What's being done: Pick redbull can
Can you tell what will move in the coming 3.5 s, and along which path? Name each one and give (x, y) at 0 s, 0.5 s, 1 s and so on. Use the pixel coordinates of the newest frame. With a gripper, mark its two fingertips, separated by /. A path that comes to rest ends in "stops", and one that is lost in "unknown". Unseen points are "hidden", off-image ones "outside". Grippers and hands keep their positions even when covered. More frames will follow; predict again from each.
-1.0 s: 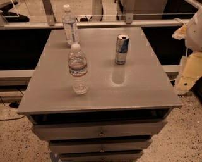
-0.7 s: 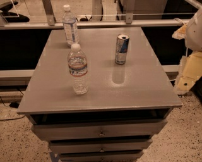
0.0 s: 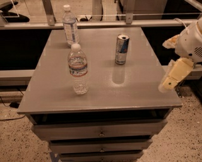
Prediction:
blue and silver Red Bull can: (122, 49) (122, 49) (122, 49) (122, 49) (122, 49) (122, 47) (124, 39) (125, 32)
robot gripper: (162, 89)/(164, 45) (147, 80)/(154, 44) (132, 70)/(143, 41) (123, 63)/(135, 39) (117, 59)/(128, 40) (113, 54)/(123, 38) (115, 45)/(122, 33) (116, 36)/(121, 27)

